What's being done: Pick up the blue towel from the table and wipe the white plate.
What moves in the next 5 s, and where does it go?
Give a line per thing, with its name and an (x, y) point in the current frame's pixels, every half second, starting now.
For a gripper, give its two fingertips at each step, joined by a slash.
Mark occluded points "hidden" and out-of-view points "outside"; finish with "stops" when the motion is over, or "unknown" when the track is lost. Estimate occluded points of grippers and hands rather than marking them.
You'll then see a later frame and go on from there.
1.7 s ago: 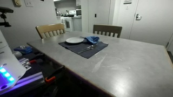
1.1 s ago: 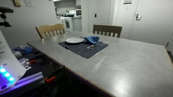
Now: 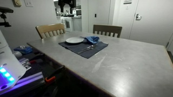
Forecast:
gripper: (72, 13)/(63, 12) (73, 15)/(65, 13) (74, 15)/(65, 14) (79, 19)/(71, 17) (84, 20)/(77, 19) (88, 22)/(81, 21) (89, 25)/(82, 23) (91, 33)/(84, 31) (91, 37)/(85, 34) (93, 41)/(88, 39) (92, 43)/(89, 41)

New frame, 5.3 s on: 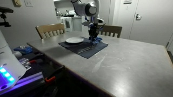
blue towel: (95, 40) (93, 38) (87, 37) (81, 36) (75, 35) (74, 39) (72, 39) (73, 38) (76, 37) (79, 38) (80, 39)
gripper: (93, 41)/(92, 40) (91, 38)/(90, 37) (83, 34)/(82, 34) (75, 33)/(75, 33) (73, 35)/(73, 35) (73, 39)/(72, 39) (69, 40)/(69, 40) (70, 37)/(69, 37) (75, 37)/(74, 36) (79, 38)/(79, 37) (80, 40)/(80, 40)

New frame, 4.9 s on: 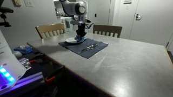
blue towel: (80, 39) (78, 37) (76, 36) (75, 35) (77, 36) (80, 37) (80, 38) (76, 39) (77, 38) (78, 37) (79, 37)
gripper: (81, 40)/(80, 40) (74, 41)/(74, 40) (73, 36)/(73, 36) (74, 34)/(74, 34) (78, 36)/(77, 36) (83, 37)/(82, 37) (81, 39)/(80, 39) (76, 39)/(75, 39) (74, 37)/(73, 37) (77, 35)/(76, 35) (83, 37)/(82, 37)

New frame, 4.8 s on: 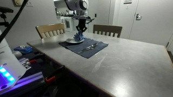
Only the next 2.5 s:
blue towel: (79, 36) (80, 38) (81, 38) (84, 37) (87, 39) (89, 40)
gripper: (81, 36)/(80, 36) (82, 39)/(81, 39) (80, 39)/(79, 39) (83, 35)/(82, 35) (88, 35)/(88, 35) (90, 40)/(90, 40)

